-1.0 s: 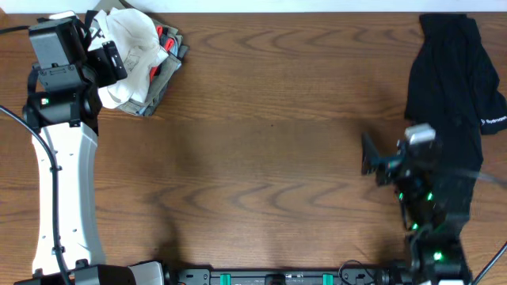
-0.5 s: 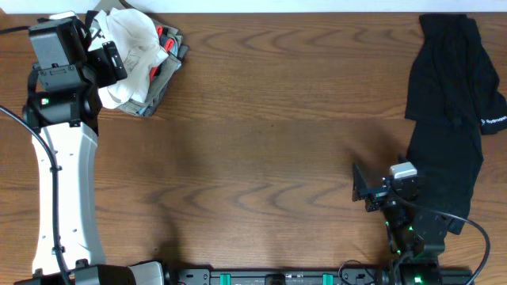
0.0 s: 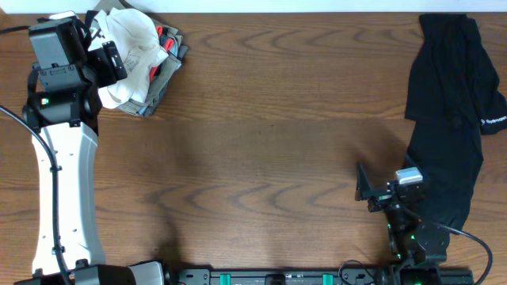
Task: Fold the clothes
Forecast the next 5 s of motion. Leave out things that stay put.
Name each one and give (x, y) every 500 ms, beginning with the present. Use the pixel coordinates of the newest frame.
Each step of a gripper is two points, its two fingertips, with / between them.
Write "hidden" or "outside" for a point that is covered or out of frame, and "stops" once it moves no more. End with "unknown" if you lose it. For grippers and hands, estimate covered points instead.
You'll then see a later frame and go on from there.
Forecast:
robot's left gripper: (60, 66)/(107, 54) (60, 66)/(107, 54) (60, 66)/(107, 54) (70, 76)/(116, 65) (137, 104)/(178, 104) (144, 150)/(185, 152) (138, 157)/(180, 157) (134, 161)/(176, 159) stops

